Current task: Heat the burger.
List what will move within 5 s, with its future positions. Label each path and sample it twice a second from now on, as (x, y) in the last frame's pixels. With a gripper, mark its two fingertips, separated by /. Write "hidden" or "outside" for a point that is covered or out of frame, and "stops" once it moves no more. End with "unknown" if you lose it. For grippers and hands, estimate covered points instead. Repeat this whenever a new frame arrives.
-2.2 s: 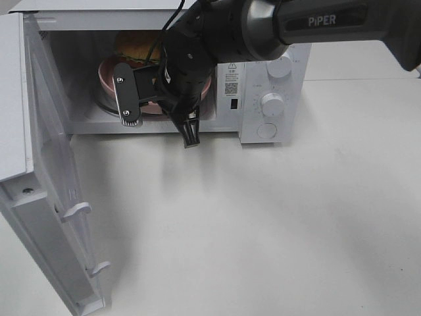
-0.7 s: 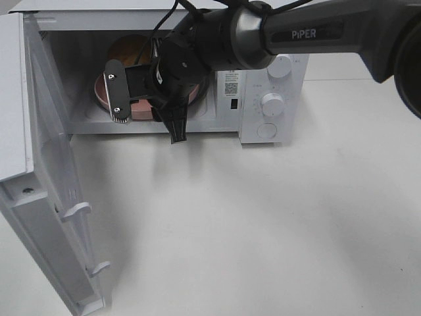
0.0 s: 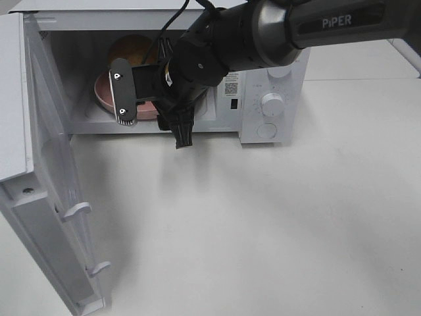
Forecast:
right gripper: (157, 78)/(161, 124) (165, 82)/(174, 134) (173, 84)/(181, 138) (192, 88)/(192, 147) (261, 81)/(246, 141) (342, 71)/(310, 130) (411, 69)/(385, 142) outside outside outside outside

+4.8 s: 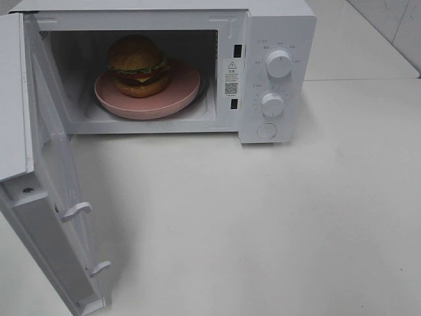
white microwave door: (41, 161) (41, 161) (41, 161) (41, 161) (41, 161) (41, 161) (41, 161) (41, 161) (41, 161) (50, 158) (74, 151)

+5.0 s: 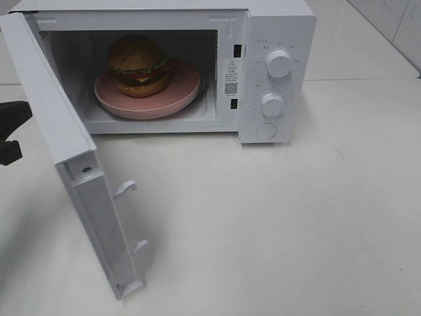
white microwave door: (74, 151) (112, 116) (135, 90) (135, 84) stops
left gripper: (28, 106)/(31, 111) (66, 102)/(69, 107) (105, 96)/(108, 101) (144, 83)/(147, 88) (179, 68)/(182, 73) (210, 58)/(213, 63) (224, 54)/(226, 59) (209, 82)/(212, 87) (184, 129)/(188, 132) (159, 175)/(164, 178) (113, 149)/(117, 152)

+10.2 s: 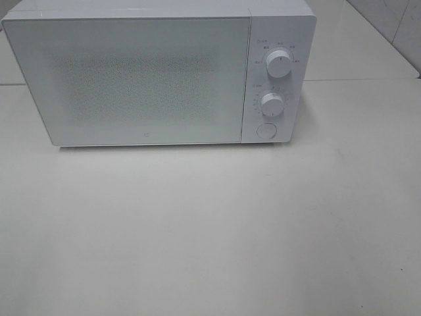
right gripper: outside outside outside (379, 93)/(417, 87) (355, 110)/(413, 109) (318, 122)/(380, 124) (279, 119)/(341, 120) (266, 99)/(324, 101) (250, 101)/(302, 103) (246, 100)/(297, 102) (246, 102)/(296, 103)

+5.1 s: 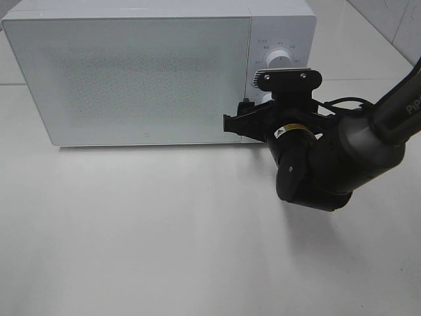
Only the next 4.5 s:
right gripper: (245, 103)/(295, 103) (256, 102)/(286, 102) (260, 100)/(284, 104) (265, 95)/(279, 112) (271, 93)/(272, 115) (274, 93)/(267, 115) (272, 92)/(262, 116) (267, 91)/(257, 116) (263, 86)/(252, 120) (251, 96)/(254, 136)

